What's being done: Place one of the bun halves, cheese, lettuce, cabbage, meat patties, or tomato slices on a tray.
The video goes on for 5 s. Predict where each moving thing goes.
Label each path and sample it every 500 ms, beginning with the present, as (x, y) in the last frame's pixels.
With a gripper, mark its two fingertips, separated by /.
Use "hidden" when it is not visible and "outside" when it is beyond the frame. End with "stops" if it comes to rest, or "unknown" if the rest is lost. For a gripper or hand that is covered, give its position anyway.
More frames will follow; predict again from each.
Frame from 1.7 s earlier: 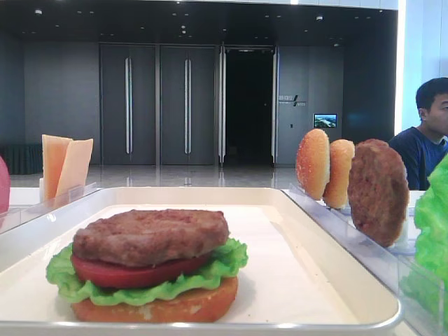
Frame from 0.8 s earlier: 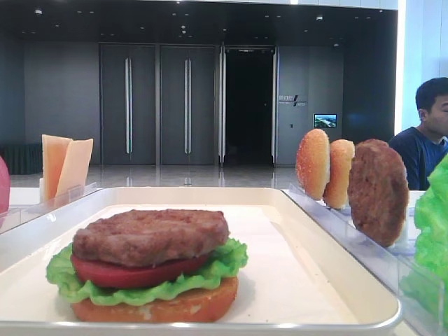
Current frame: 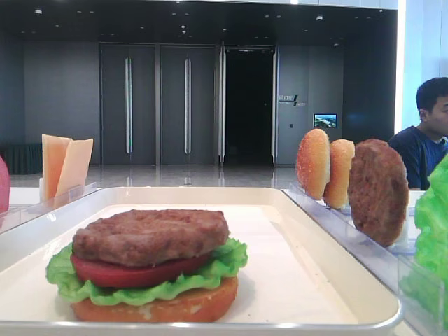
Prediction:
robot's left gripper: outside outside outside outside outside (23, 97)/(61, 99) (48, 114)/(87, 116) (53, 115)/(92, 116) (65, 131)/(104, 132) (71, 144)/(108, 147) (72, 162)/(105, 165)

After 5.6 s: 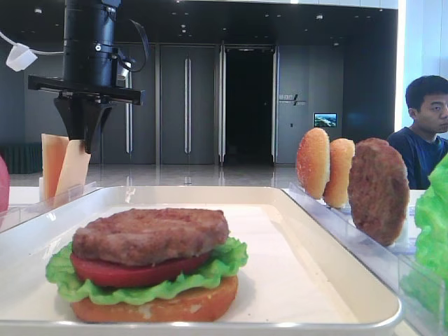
yellow cheese slice: (73, 170) (72, 144) (72, 118) (74, 89) (77, 59) (93, 44) (160, 87) (199, 86) (190, 106) (172, 130) (156, 147)
robot's left gripper: (81, 153)/(90, 154) (86, 155)/(88, 155) (81, 114)/(83, 115) (63, 43)/(64, 43) (45, 15)/(47, 14) (80, 18)/(82, 17) (149, 57)/(151, 55) (192, 46)/(194, 44) (184, 67)/(186, 64) (165, 95)/(166, 93) (159, 111)/(160, 109)

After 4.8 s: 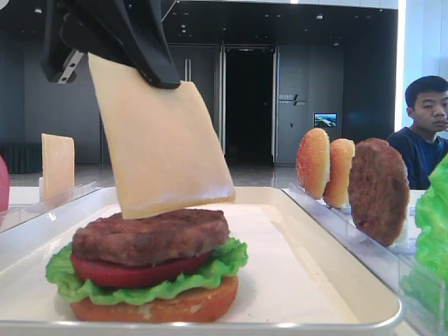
yellow cheese slice: (160, 139) (152, 155) (146, 166) (133, 177) (121, 194) (120, 207) (120, 217) stops
robot's left gripper: (160, 99)/(162, 97) (149, 118)/(150, 116) (144, 122)/(146, 120) (116, 146)/(141, 124) (81, 166)/(139, 126) (66, 171)/(135, 131) (53, 138)/(118, 114) (20, 116)/(78, 105) outside outside outside

